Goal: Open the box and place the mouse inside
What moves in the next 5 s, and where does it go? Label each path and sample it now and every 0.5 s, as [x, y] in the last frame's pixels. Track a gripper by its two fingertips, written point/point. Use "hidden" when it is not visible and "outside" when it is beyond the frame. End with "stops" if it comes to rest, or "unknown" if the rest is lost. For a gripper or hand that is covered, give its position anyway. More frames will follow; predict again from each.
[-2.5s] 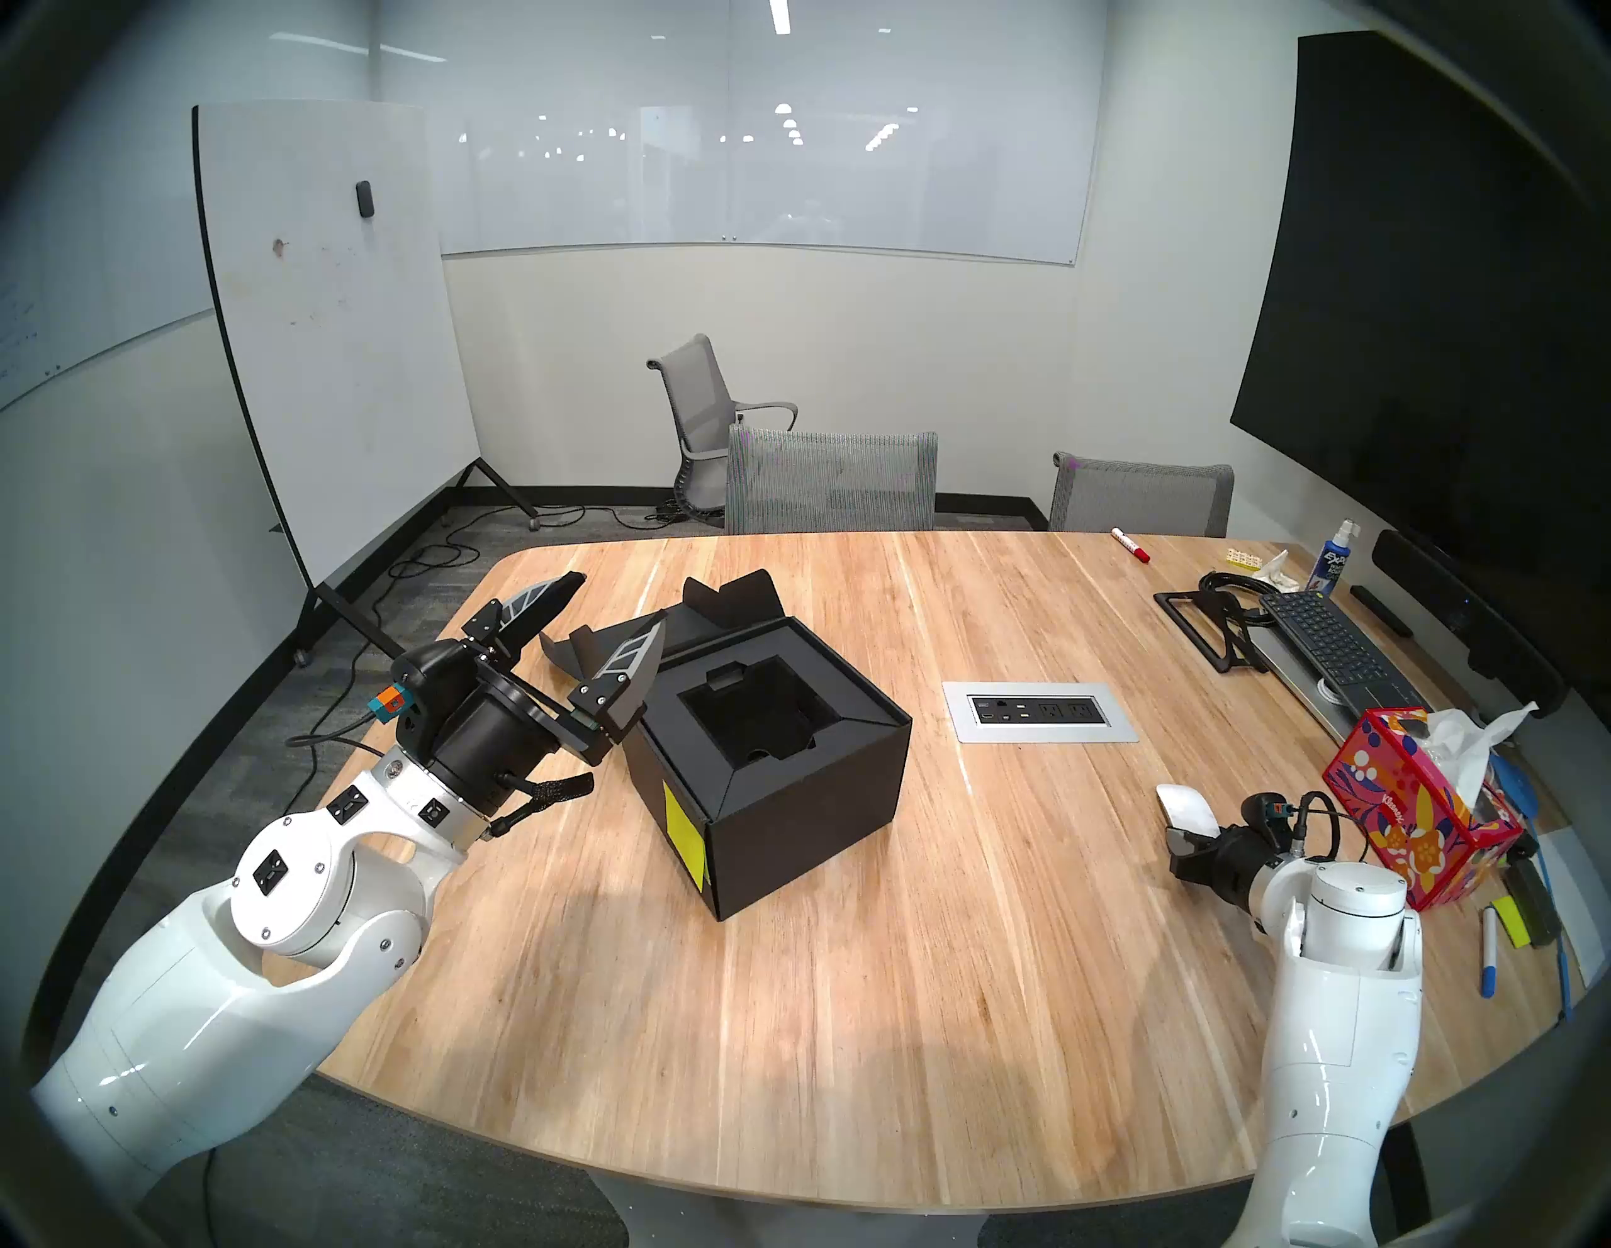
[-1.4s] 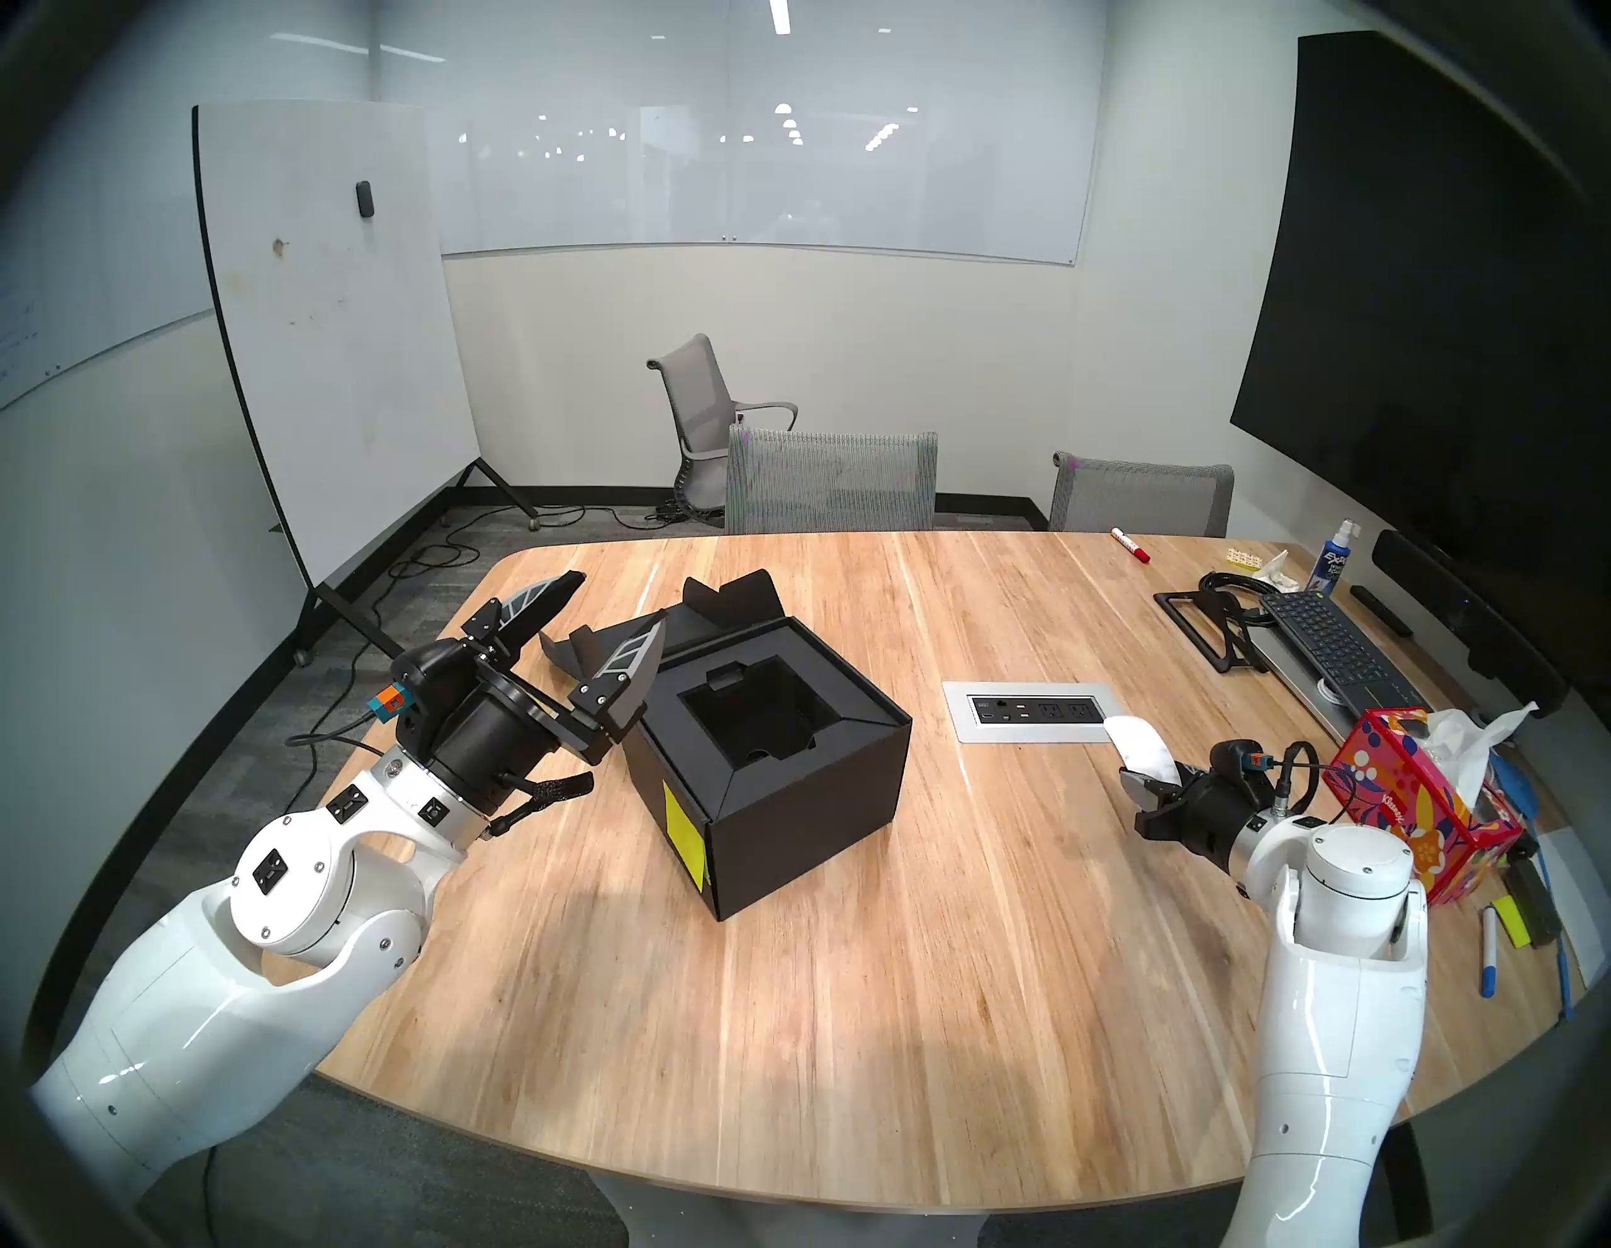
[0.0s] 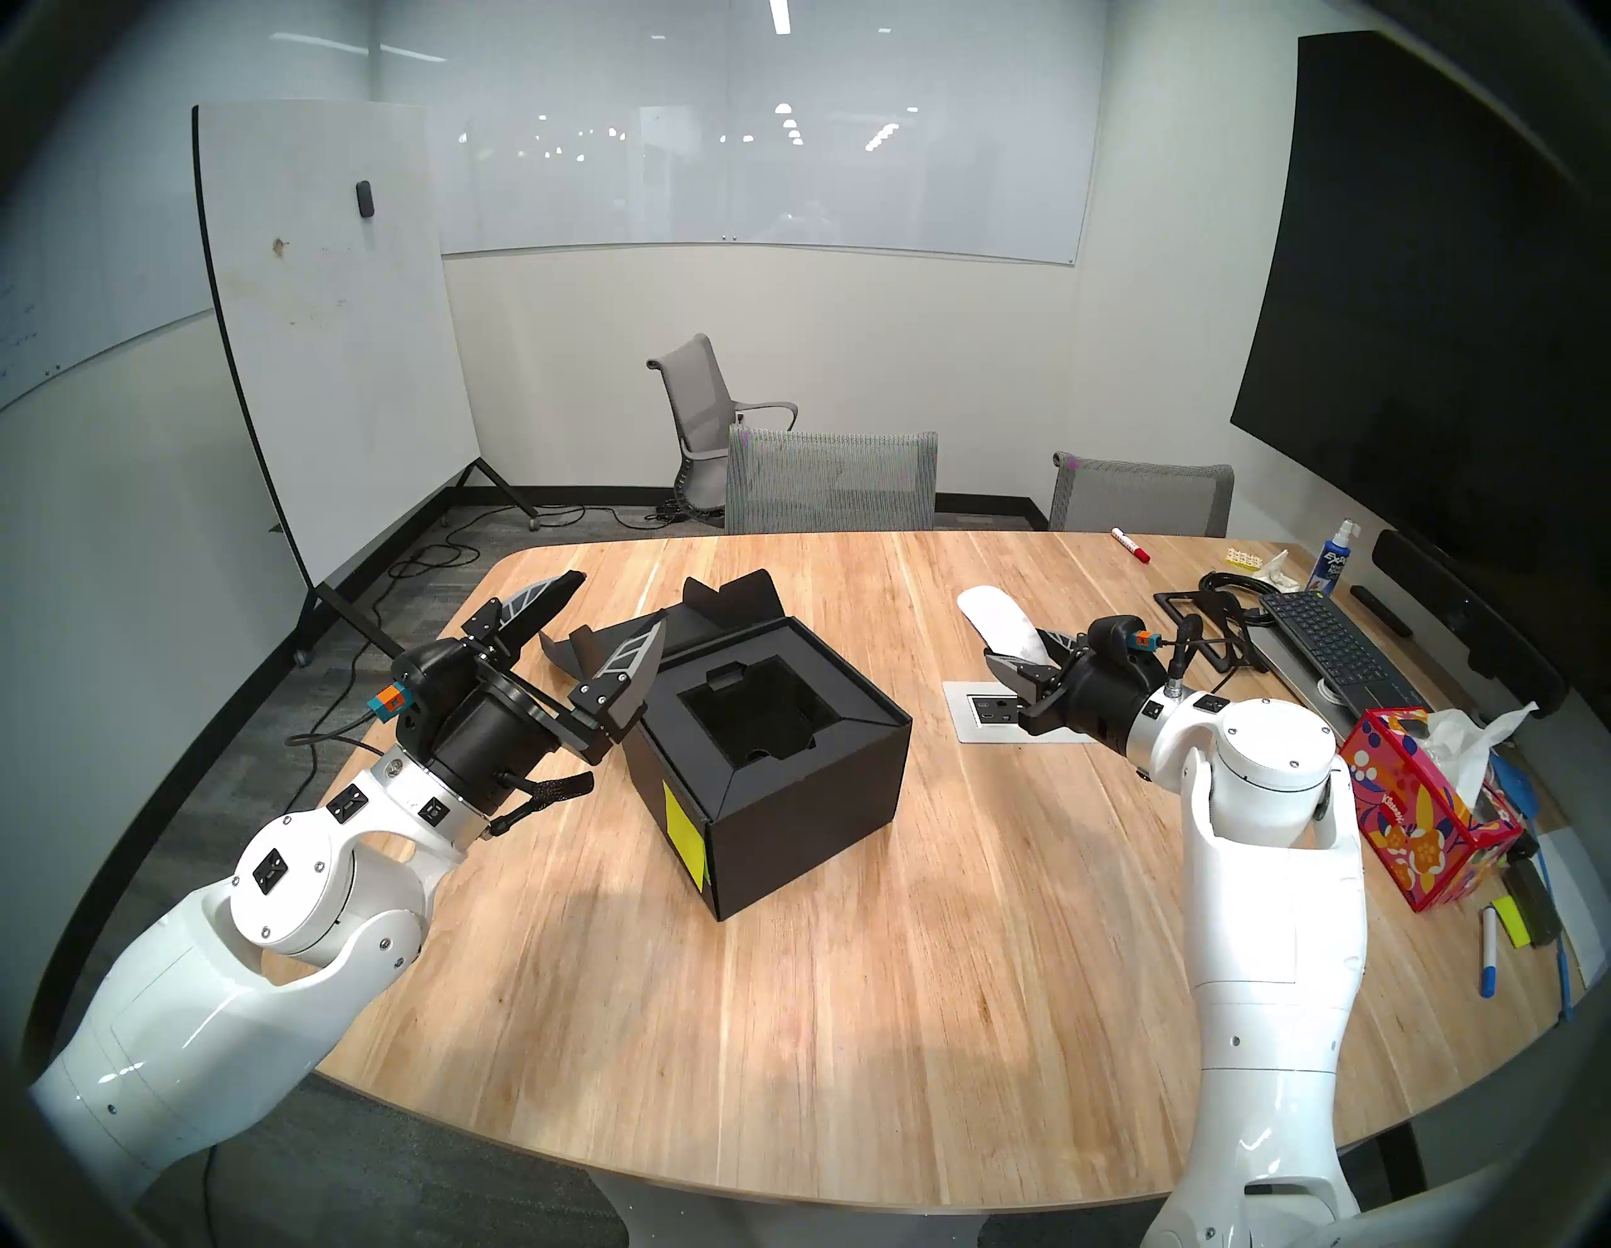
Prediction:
white computer mouse: [1004, 629] [982, 626] [937, 628] [889, 629] [841, 641] [798, 657] [776, 670] [764, 679] [755, 696] [755, 735] [755, 735]
robot's right gripper: [1019, 640]/[993, 654] [1002, 638]/[977, 654] [950, 636]/[925, 654] [908, 635]/[884, 653] [856, 648]/[832, 670] [813, 663]/[789, 688] [789, 685]/[766, 710] [778, 690]/[757, 715] [777, 670]/[744, 713] [793, 637]/[749, 690] [846, 607]/[797, 658]

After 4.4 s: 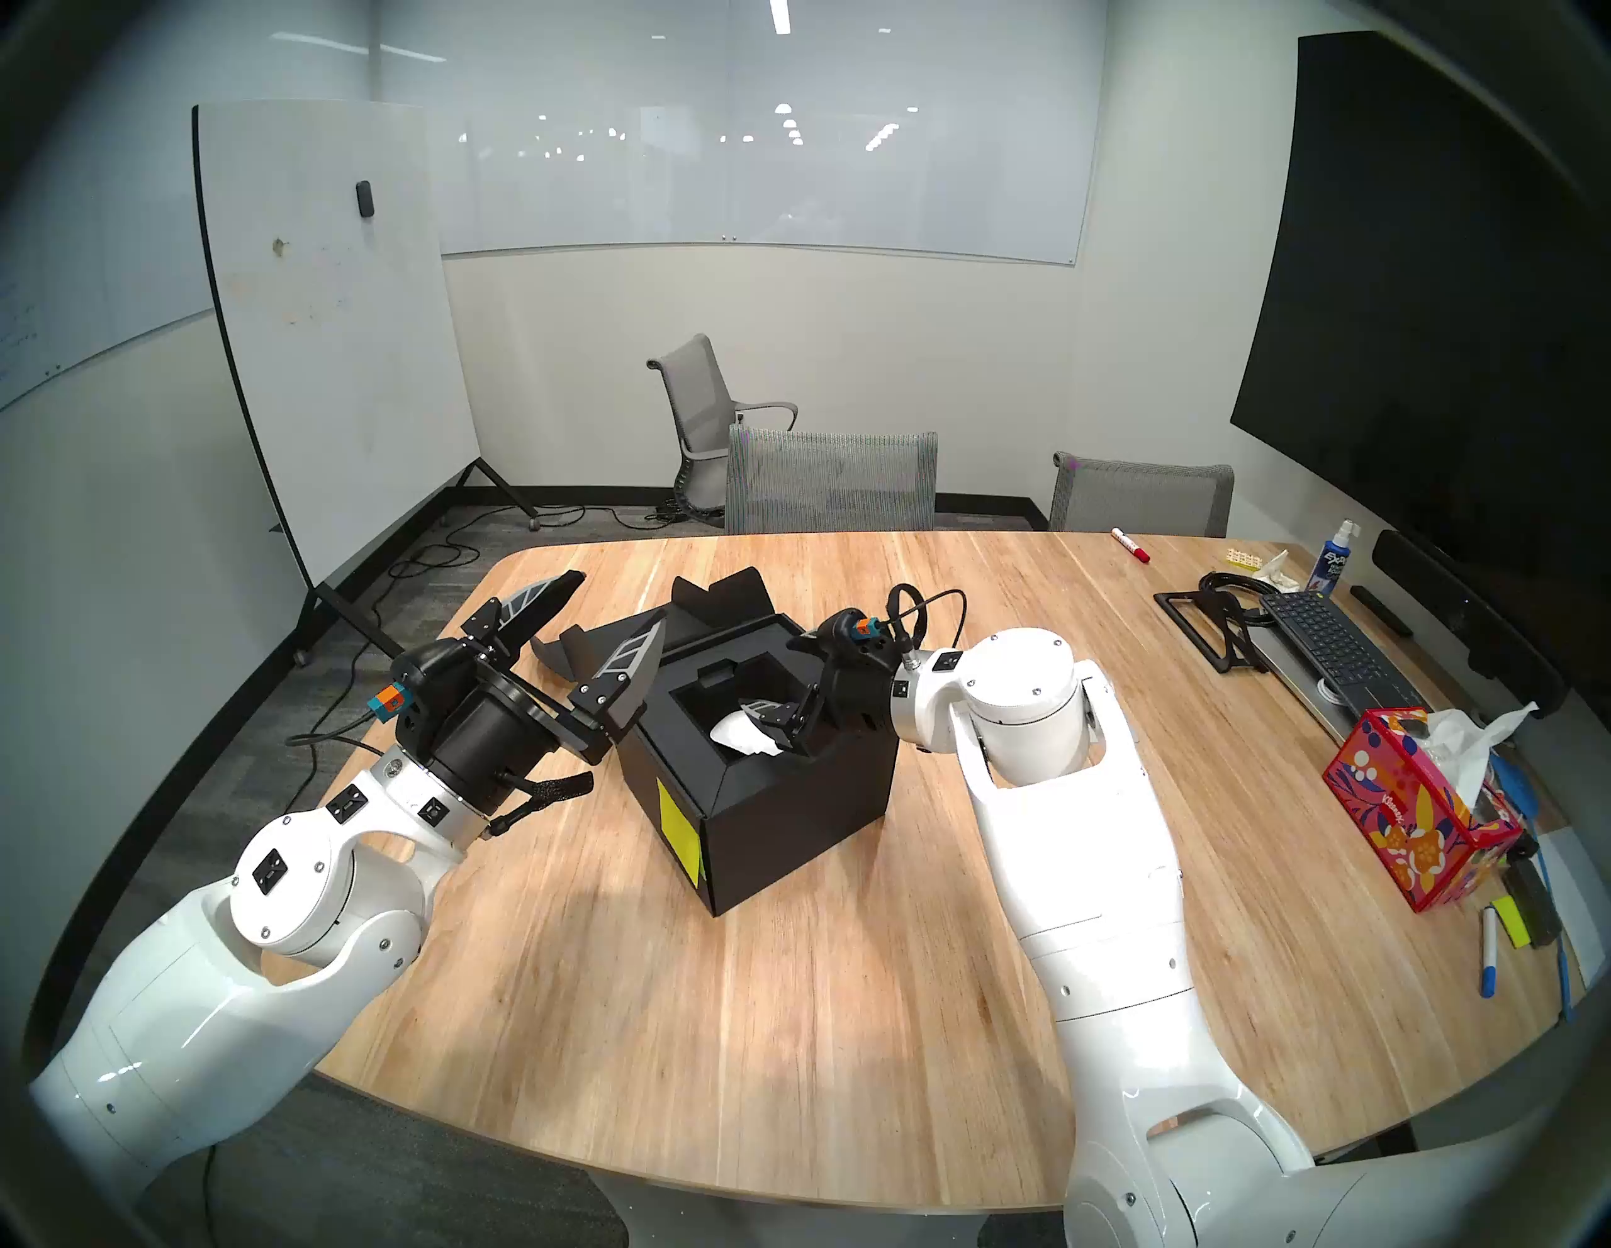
white computer mouse: [755, 735] [755, 735] [755, 735] [755, 735] [755, 735] [755, 735] [755, 735] [758, 735] [785, 752] [819, 767] [852, 782]
black box with hinged lid and yellow sticker: [730, 730] [730, 730] [730, 730] [730, 730] [730, 730] [730, 730] [730, 730] [733, 732] [730, 750] [737, 767] [744, 784]
robot's right gripper: [787, 646]/[744, 700] [833, 604]/[785, 656] [878, 631]/[829, 681] [832, 640]/[784, 694] [809, 658]/[762, 712] [788, 667]/[745, 724] [788, 670]/[753, 732] [855, 666]/[821, 726] [900, 674]/[868, 736] [957, 671]/[924, 731] [1008, 676]/[973, 732]

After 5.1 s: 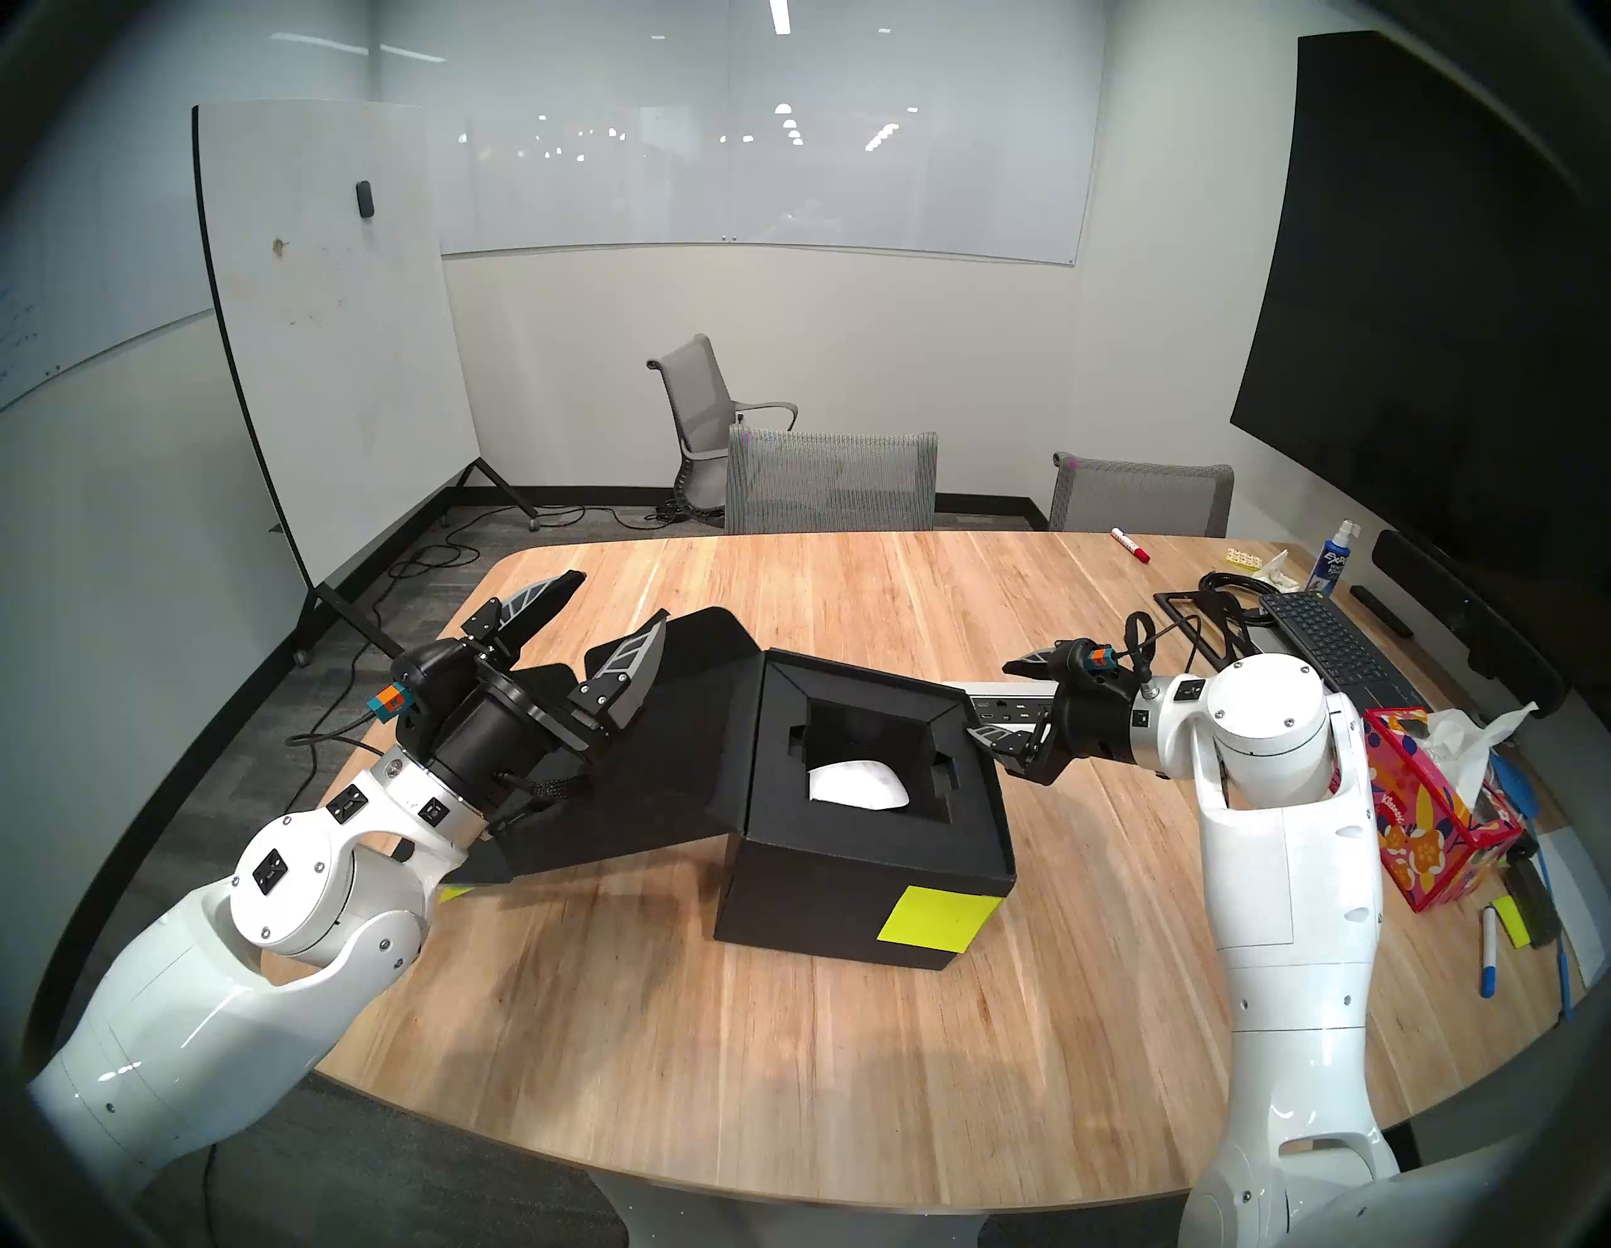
black box with hinged lid and yellow sticker: [745, 787] [720, 830] stops
robot's left gripper: [585, 571]/[662, 607] [585, 571]/[662, 607] [585, 571]/[662, 607] [586, 571]/[662, 607] [586, 571]/[662, 607] [586, 571]/[662, 607] [585, 571]/[662, 607] [583, 557]/[661, 595] [547, 488]/[638, 531] [556, 587]/[642, 632] [516, 626]/[604, 669]
robot's right gripper: [1002, 671]/[965, 726] [980, 652]/[938, 702] [961, 642]/[917, 691] [976, 588]/[926, 637] [1037, 574]/[979, 617] [1068, 615]/[1004, 648] [1124, 637]/[1055, 667] stops

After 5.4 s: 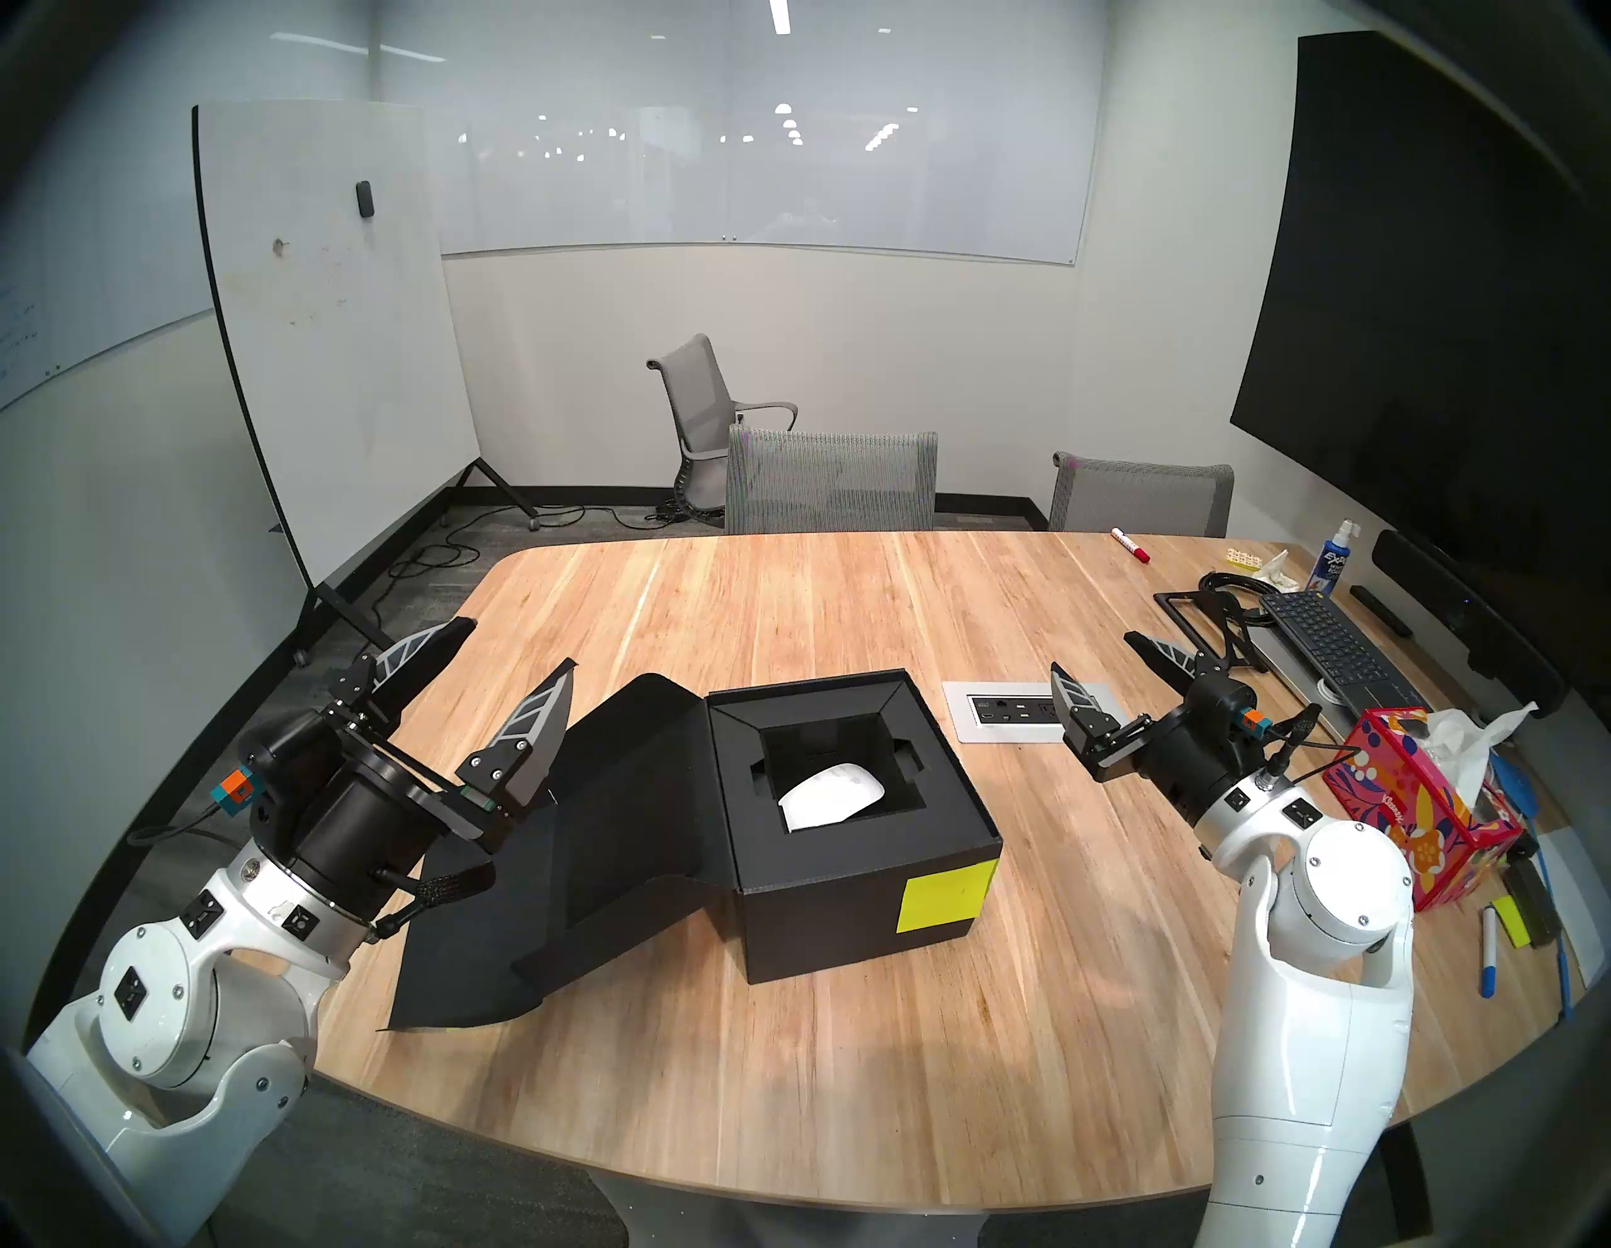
robot's left gripper: [475, 620]/[567, 659] [412, 689]/[499, 723] [413, 734]/[491, 781] [393, 798]/[472, 852] [386, 814]/[463, 879] [410, 827]/[475, 917] [434, 840]/[487, 943] [412, 824]/[478, 910] [405, 826]/[472, 911] [408, 920]/[451, 1024] [424, 1034]/[453, 1135]

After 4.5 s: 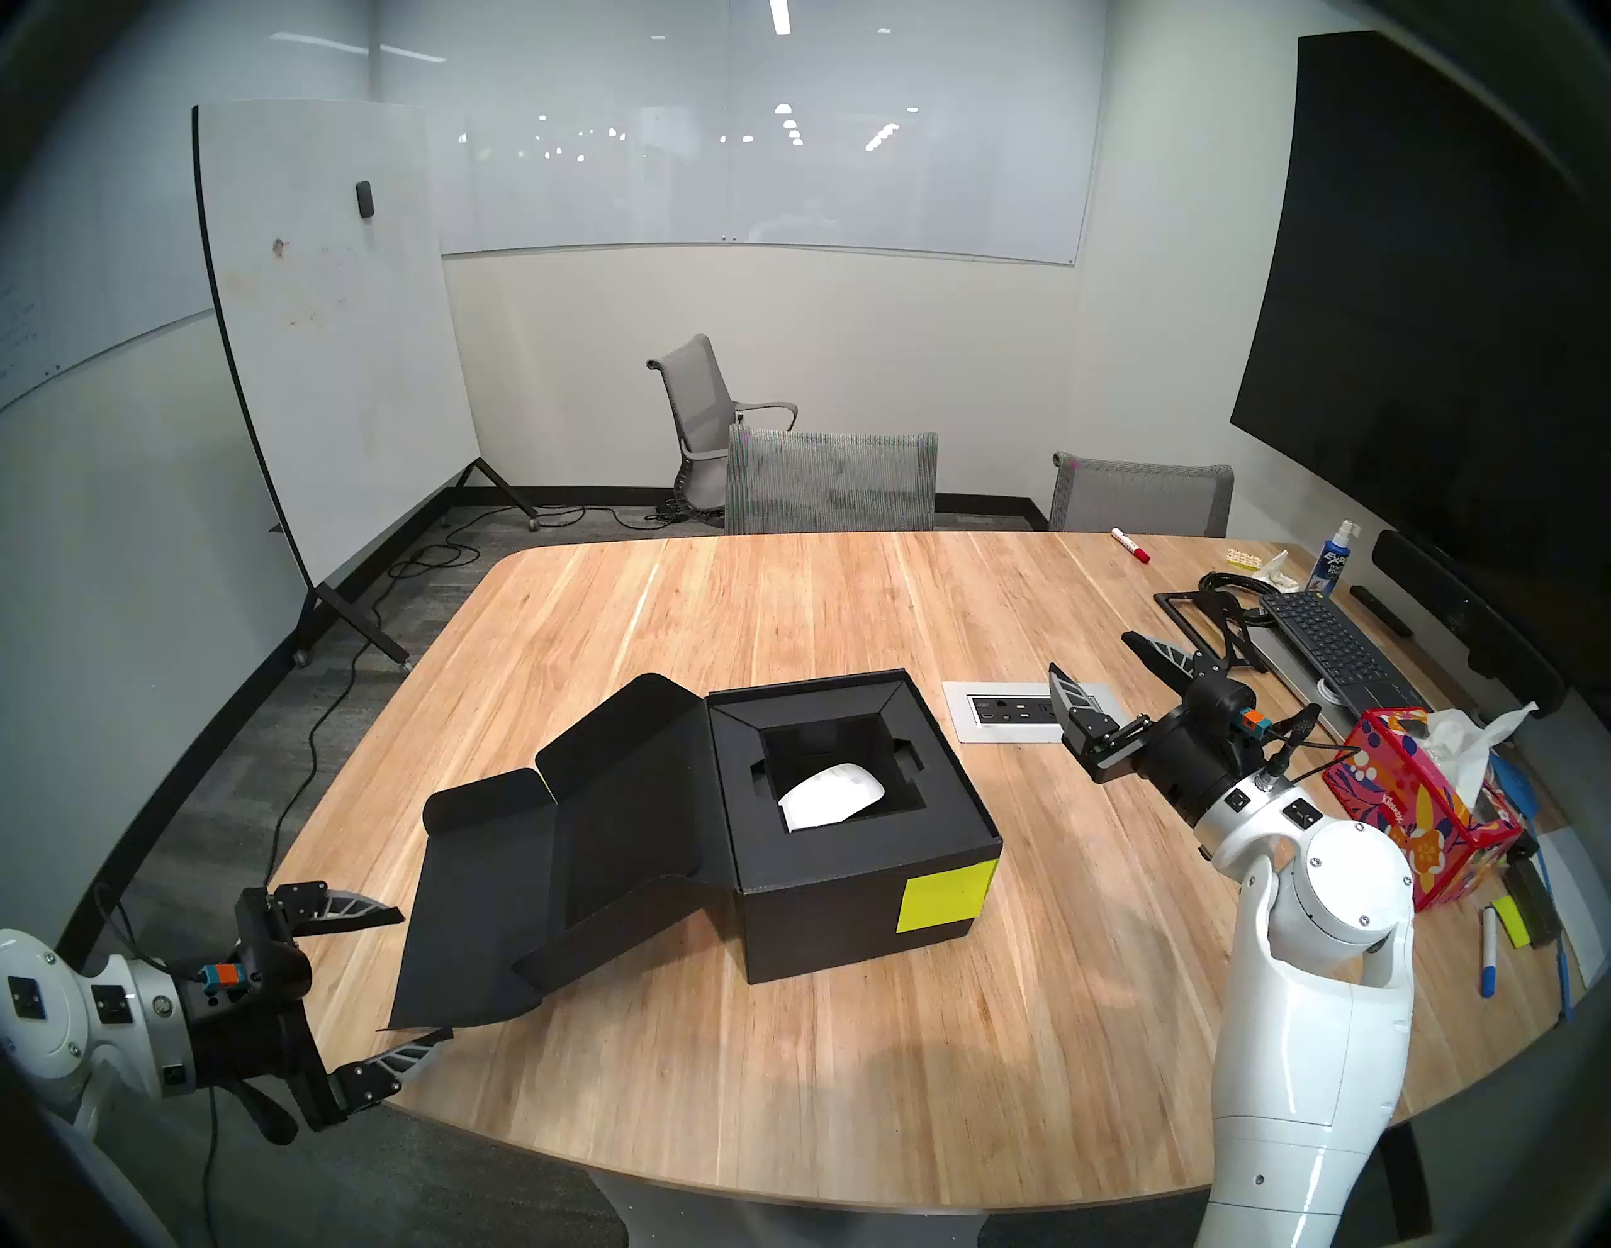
robot's left gripper: [408, 920]/[451, 1024] [424, 1034]/[453, 1135] [400, 1021]/[439, 1112] [371, 980]/[415, 1078] [377, 1012]/[422, 1109] [374, 989]/[420, 1078] [403, 1009]/[445, 1098] [408, 1004]/[451, 1087] [410, 1005]/[430, 1040] [409, 1015]/[413, 1022] [393, 992]/[396, 998]

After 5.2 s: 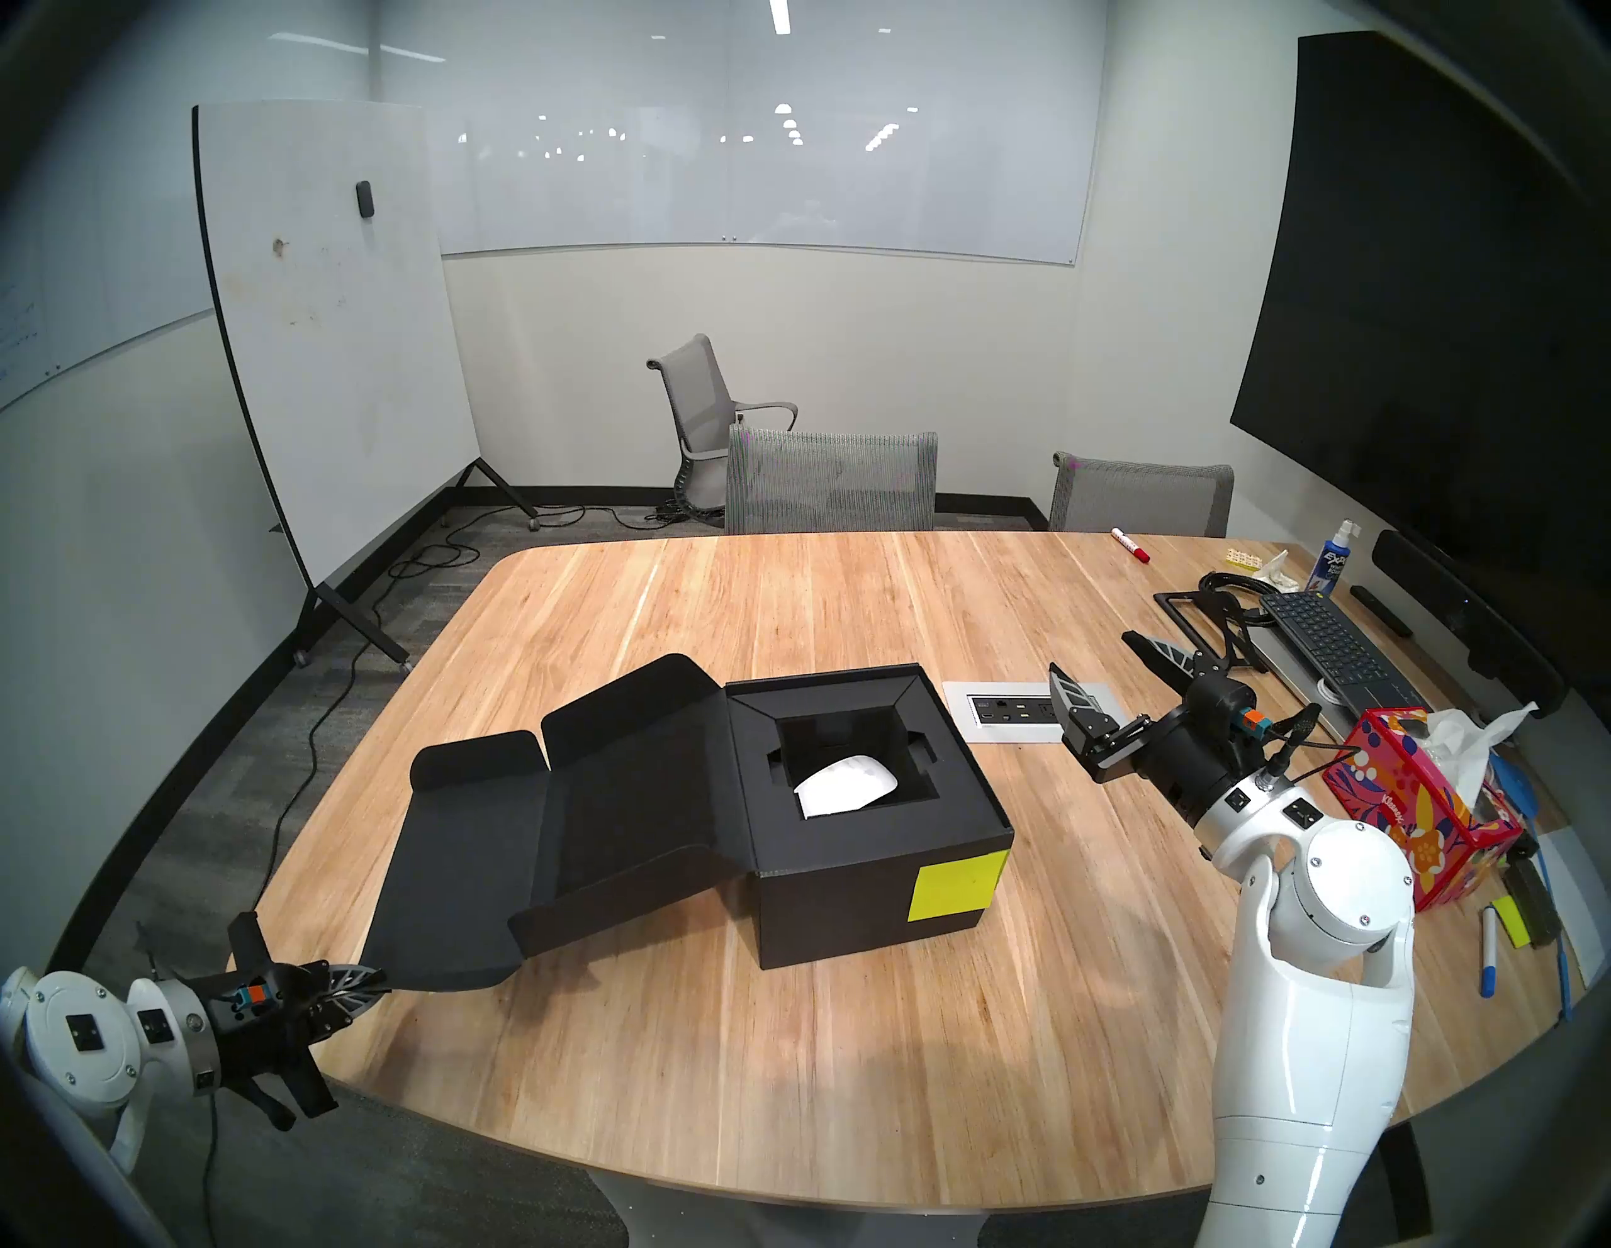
white computer mouse: [846, 785] [866, 774] [871, 770] [868, 770] [864, 770] [840, 775] [810, 782] [778, 786] [750, 787] [721, 788] [690, 790]
black box with hinged lid and yellow sticker: [705, 815] [710, 799] [707, 786] [698, 774] [689, 756] [665, 752] [638, 752] [609, 740] [581, 717] [563, 698] [549, 682]
robot's left gripper: [387, 975]/[390, 980] [390, 947]/[393, 953] [370, 930]/[372, 934] [347, 891]/[349, 895] [329, 835]/[331, 839] [287, 807]/[290, 811] [247, 790]/[249, 795] [201, 727]/[203, 731] [197, 650]/[199, 655] [192, 562]/[194, 566] [230, 527]/[232, 532]

